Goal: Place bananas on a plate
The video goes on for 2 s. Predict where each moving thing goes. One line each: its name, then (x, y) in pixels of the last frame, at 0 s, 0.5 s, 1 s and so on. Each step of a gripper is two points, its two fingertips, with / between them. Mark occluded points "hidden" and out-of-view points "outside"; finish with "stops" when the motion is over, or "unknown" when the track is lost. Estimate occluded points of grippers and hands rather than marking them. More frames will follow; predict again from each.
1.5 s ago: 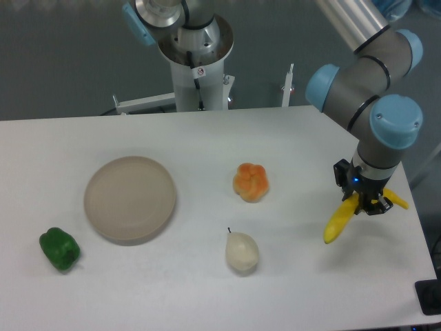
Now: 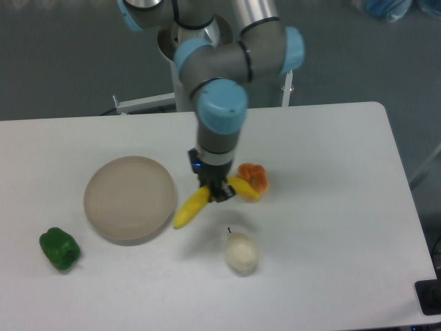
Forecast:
yellow banana: (213, 196) (140, 187) (130, 191) stops
gripper: (210, 194)/(210, 194) (137, 183)/(137, 183) (134, 191)/(124, 176) (146, 202)/(125, 175) (246, 212)/(218, 188)

